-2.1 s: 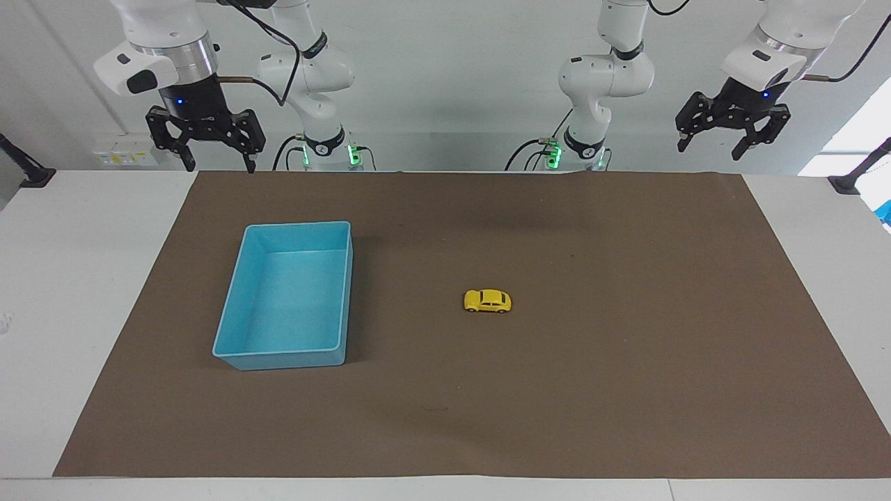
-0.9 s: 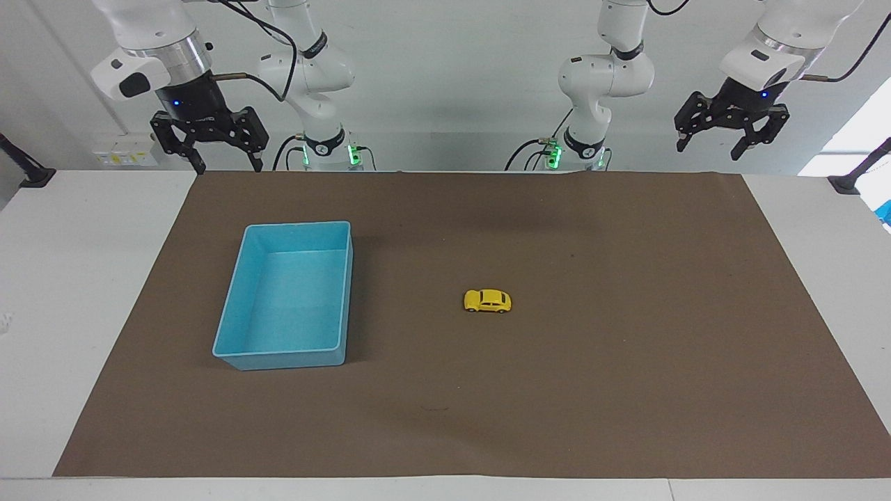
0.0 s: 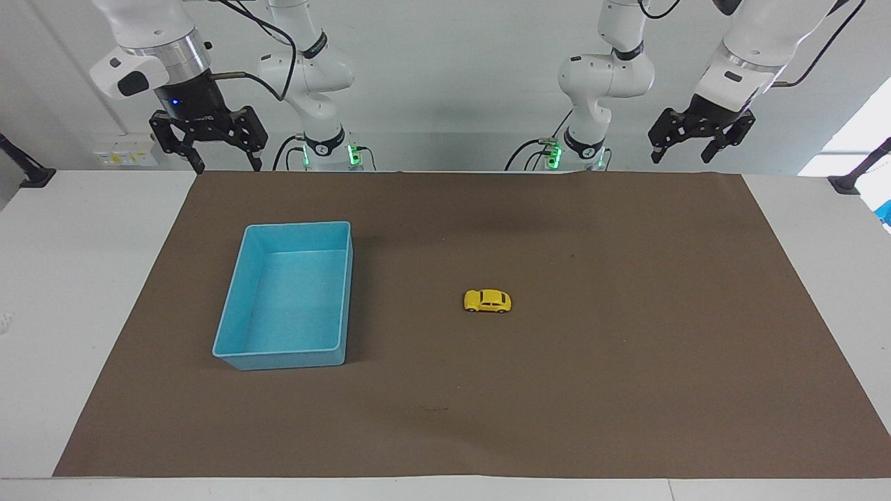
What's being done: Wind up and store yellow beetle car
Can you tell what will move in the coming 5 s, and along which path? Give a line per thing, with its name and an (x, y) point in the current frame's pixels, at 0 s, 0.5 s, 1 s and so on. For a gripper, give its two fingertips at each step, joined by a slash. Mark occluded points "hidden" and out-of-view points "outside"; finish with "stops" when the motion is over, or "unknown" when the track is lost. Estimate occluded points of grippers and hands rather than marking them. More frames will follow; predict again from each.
robot's left gripper: (659, 159)/(705, 158) (614, 182)/(650, 169) (582, 213)/(596, 185) (583, 232)/(579, 200) (555, 257)/(550, 223) (506, 285)/(504, 252) (496, 305)/(493, 272) (493, 312)/(489, 279) (494, 311)/(490, 286) (494, 308)/(491, 292) (510, 309)/(507, 294)

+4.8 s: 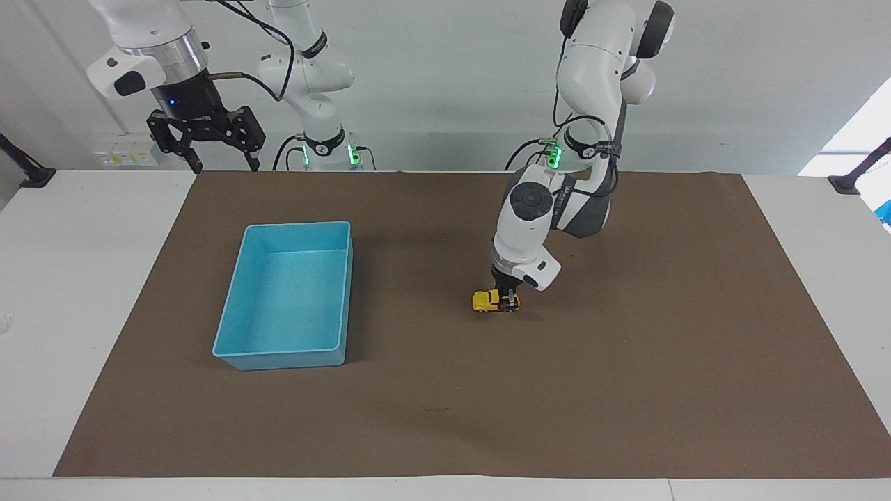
yellow beetle toy car: (496, 301) (518, 302) (522, 303) (518, 302) (405, 302) (383, 302) (376, 302) stops
robot's left gripper: (502, 308)/(499, 293) (525, 311)/(522, 295) (530, 311)/(527, 295) (546, 322)/(541, 288) (547, 322)/(542, 288) (547, 323)/(542, 288) (550, 318)/(550, 284) (575, 305)/(583, 273) (608, 277)/(635, 254) (627, 255)/(667, 249) (648, 236)/(693, 239)
robot's right gripper: (200, 169)/(253, 168) (200, 169)/(253, 168) (200, 169)/(253, 168) (200, 169)/(253, 168) (200, 169)/(253, 168) (200, 169)/(253, 168) (199, 169)/(252, 168) (202, 171)/(256, 166) (235, 176)/(287, 156) (276, 177)/(315, 148) (286, 195)/(312, 161)

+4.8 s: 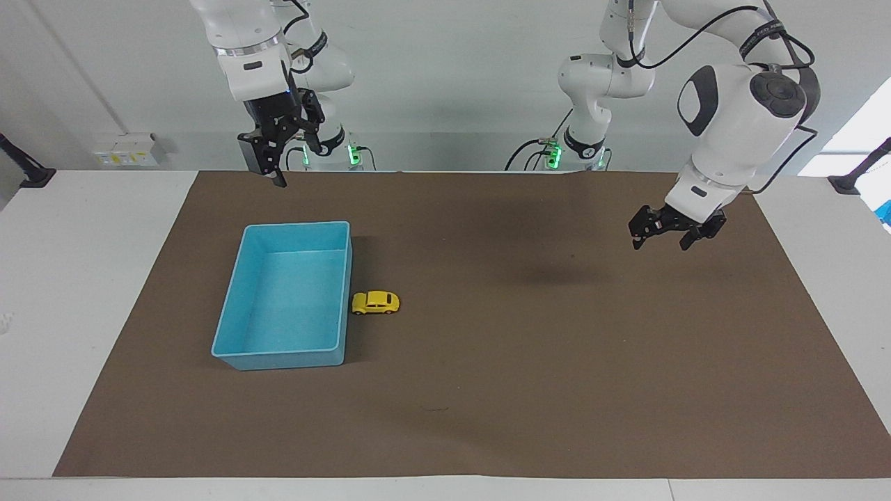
robot's left gripper: (638, 246)/(681, 246) (655, 214)/(701, 218) (669, 166)/(720, 172) (674, 154)/(725, 161) (673, 154)/(724, 160) (686, 153)/(737, 160) stops
robot's right gripper: (282, 183)/(315, 152) (303, 215)/(320, 178) (331, 245)/(340, 206) (351, 267)/(357, 229) (361, 284)/(366, 247) (364, 293)/(367, 258) (366, 302)/(369, 267) (372, 309)/(375, 276) (378, 311)/(380, 280) (378, 306)/(379, 291) (379, 300)/(380, 284)

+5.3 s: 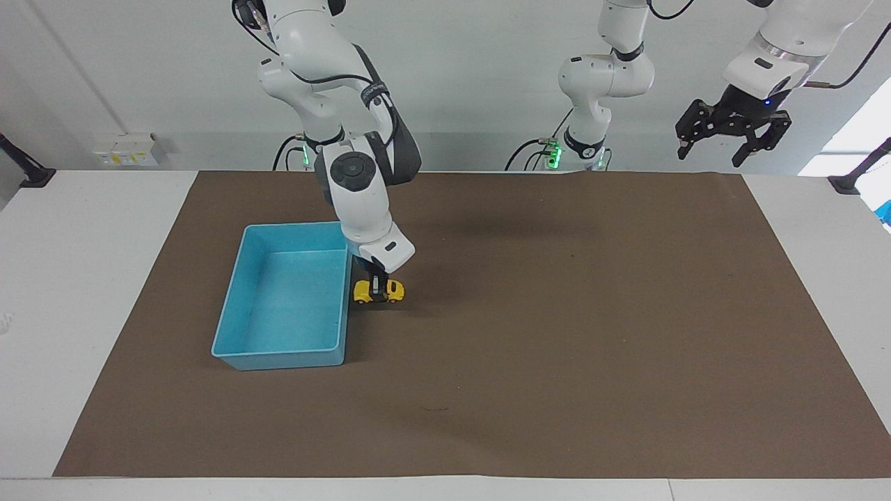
yellow beetle toy car: (379, 291) (366, 275) (322, 279) (304, 276) (290, 276) (295, 280) (298, 287) stops
robot's right gripper: (387, 294)/(388, 278) (369, 280)/(371, 263) (325, 287)/(327, 270) (308, 281)/(309, 264) (292, 282)/(294, 266) (297, 286)/(299, 271) (301, 293)/(303, 278) (301, 298)/(304, 272) (299, 300)/(302, 268) (297, 299)/(300, 265) (297, 295)/(301, 261)

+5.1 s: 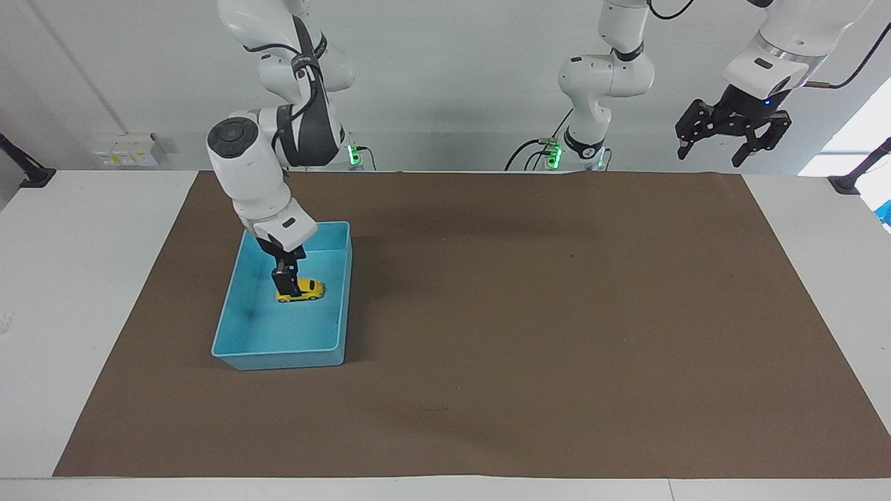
robot's right gripper: (296, 293)/(300, 259) (262, 243)/(278, 209) (249, 213)/(288, 185) (251, 202)/(299, 182) (248, 186)/(300, 178) (244, 175)/(295, 176) stops

